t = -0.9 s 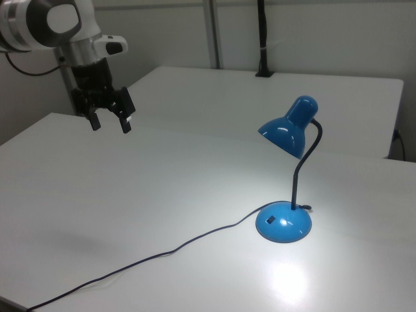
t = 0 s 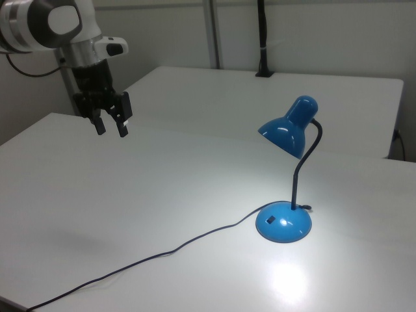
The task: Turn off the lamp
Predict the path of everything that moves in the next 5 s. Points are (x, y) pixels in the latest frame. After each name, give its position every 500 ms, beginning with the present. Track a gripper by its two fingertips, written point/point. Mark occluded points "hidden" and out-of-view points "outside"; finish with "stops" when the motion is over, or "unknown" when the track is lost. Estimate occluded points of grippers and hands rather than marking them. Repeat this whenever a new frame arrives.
gripper: (125, 135)/(104, 134) (115, 137)/(115, 137) (125, 143)/(125, 143) (174, 179)/(174, 179) (218, 200)/(218, 200) (244, 205)/(244, 205) (256, 213)/(256, 213) (263, 217)/(263, 217) (268, 218)/(268, 218) (269, 221)/(269, 221) (269, 222)/(269, 222)

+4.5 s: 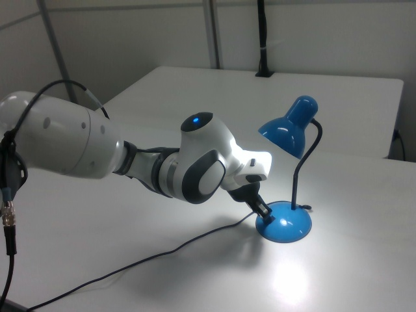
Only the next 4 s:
gripper: (269, 221)/(269, 221) (269, 222)/(269, 222) (269, 223)/(269, 223) (238, 210)/(238, 210) (178, 179)/(178, 179) (129, 149)/(129, 149) (112, 139)/(109, 139) (124, 131)/(100, 131) (124, 131)/(98, 128)

